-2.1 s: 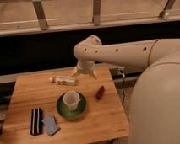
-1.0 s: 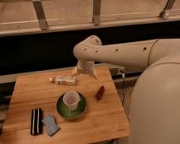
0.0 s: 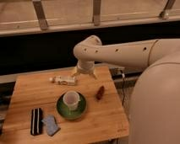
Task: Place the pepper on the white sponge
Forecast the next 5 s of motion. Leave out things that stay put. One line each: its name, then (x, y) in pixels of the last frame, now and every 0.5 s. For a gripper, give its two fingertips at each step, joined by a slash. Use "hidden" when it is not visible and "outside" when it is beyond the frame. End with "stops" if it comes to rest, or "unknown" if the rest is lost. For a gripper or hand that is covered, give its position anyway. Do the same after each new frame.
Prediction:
dark red pepper: (100, 93) (100, 93) (100, 93) (100, 93) (100, 93) (100, 93) (101, 93) (100, 91) (97, 85) (95, 77) (84, 75)
robot's right gripper: (75, 77)/(95, 77) (76, 75)/(96, 76) (88, 80)/(106, 85) (87, 81)/(105, 85) (89, 87)/(105, 92) (91, 91)/(107, 97) (96, 94)/(103, 97) (99, 95)/(100, 95) (98, 89)/(99, 90) (95, 80)/(96, 80) (84, 79)/(85, 79)

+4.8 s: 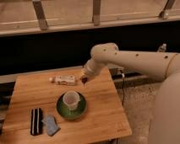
dark red pepper: (85, 75) (83, 75) (78, 77) (64, 88) (55, 95) (52, 99) (49, 109) (49, 117) (51, 120) (52, 123) (54, 123)
robot's right gripper: (85, 79)/(87, 79) (83, 79)/(85, 79) (79, 81)/(80, 81) (63, 93)/(64, 92) (57, 99)/(58, 99) (52, 103)/(53, 103) (47, 115)/(48, 114) (46, 121)/(48, 120) (46, 126)/(49, 125) (44, 130)/(58, 124) (41, 131)/(61, 123)

